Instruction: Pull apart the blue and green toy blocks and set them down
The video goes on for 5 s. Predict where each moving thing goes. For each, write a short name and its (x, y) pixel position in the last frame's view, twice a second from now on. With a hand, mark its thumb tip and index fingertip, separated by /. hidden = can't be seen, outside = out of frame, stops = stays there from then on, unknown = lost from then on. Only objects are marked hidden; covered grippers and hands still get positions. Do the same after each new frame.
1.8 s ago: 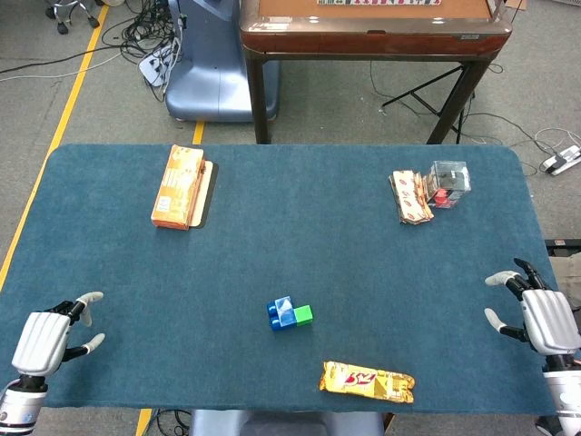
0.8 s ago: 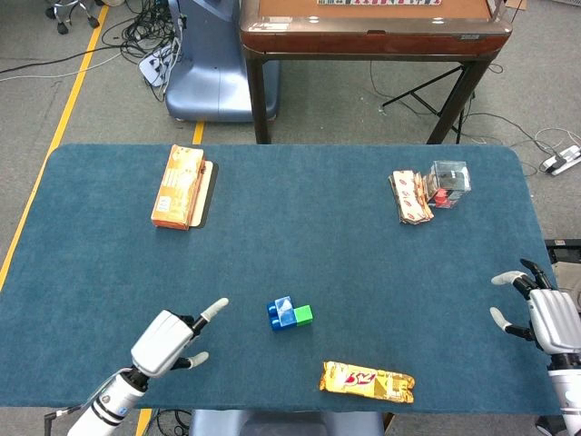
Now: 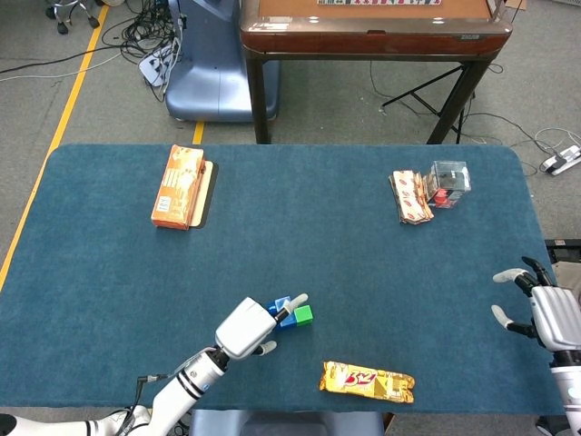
blue toy block: (281, 313) (281, 313) (281, 312) (278, 303) (279, 304) (279, 304) (279, 304) (279, 304) (279, 306) (277, 303) (273, 294)
green toy block: (303, 314) (303, 314) (302, 315) (294, 319) (294, 319) (294, 319) (294, 319) (294, 319) (294, 320) (294, 316) (293, 305)
left robot hand: (275, 343)/(307, 296) (282, 339)/(311, 290) (284, 332)/(310, 280) (271, 317)/(290, 263) (273, 325)/(293, 280) (273, 326)/(293, 283) (274, 325)/(291, 285) (276, 323)/(289, 287) (277, 323)/(287, 289) (276, 321)/(284, 287) (275, 313)/(279, 277)
right robot hand: (493, 306)/(494, 279) (492, 308)/(493, 280) (491, 309)/(492, 281) (488, 308)/(488, 281) (485, 307)/(486, 280) (484, 308)/(483, 280) (483, 308)/(482, 281) (481, 308)/(480, 281) (480, 308)/(479, 282) (476, 303)/(476, 276) (443, 292)/(444, 262)

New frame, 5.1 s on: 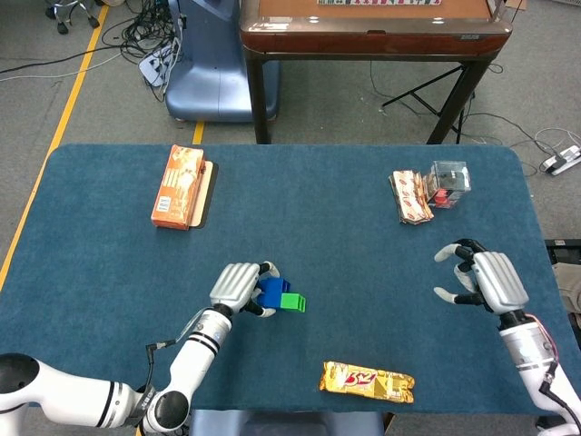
blue toy block: (272, 292) (280, 280) (284, 269) (284, 264) (282, 263) (282, 264) (282, 265) (282, 265) (283, 265) (277, 267) (264, 268)
green toy block: (293, 302) (300, 285) (305, 273) (304, 266) (302, 265) (302, 266) (302, 267) (302, 268) (304, 267) (315, 265) (324, 271)
left robot hand: (274, 311)/(278, 275) (283, 298)/(282, 261) (289, 287)/(284, 251) (289, 281)/(282, 246) (287, 280)/(280, 246) (287, 281)/(280, 247) (287, 282)/(280, 248) (287, 282)/(280, 248) (287, 282)/(279, 248) (280, 283)/(273, 250) (264, 289)/(259, 250)
right robot hand: (435, 290)/(436, 259) (381, 273)/(378, 243) (341, 270)/(334, 241) (317, 274)/(310, 246) (311, 277)/(305, 250) (309, 278)/(303, 252) (306, 277)/(303, 255) (306, 277)/(303, 256) (309, 276)/(307, 255) (320, 274)/(318, 253) (337, 279)/(331, 251)

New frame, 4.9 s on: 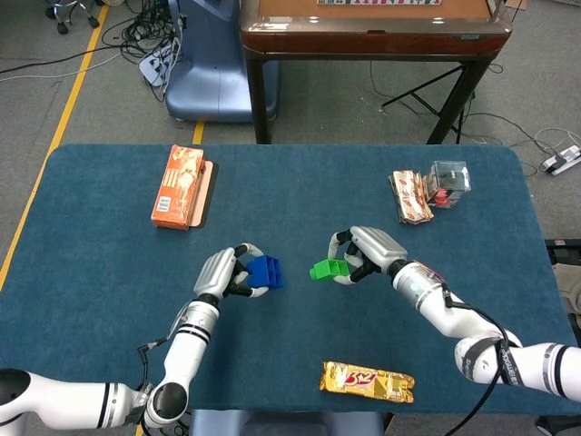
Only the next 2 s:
blue toy block: (264, 272) (263, 251) (247, 247) (241, 245) (241, 245)
green toy block: (330, 270) (303, 277) (286, 265) (279, 261) (279, 261)
left robot hand: (267, 289)/(262, 255) (251, 291)/(246, 229) (194, 274)/(179, 214) (127, 282)/(106, 224) (73, 312)/(53, 258)
right robot hand: (335, 278)/(331, 259) (345, 282)/(329, 220) (396, 264)/(388, 199) (450, 268)/(448, 205) (490, 288)/(494, 226)

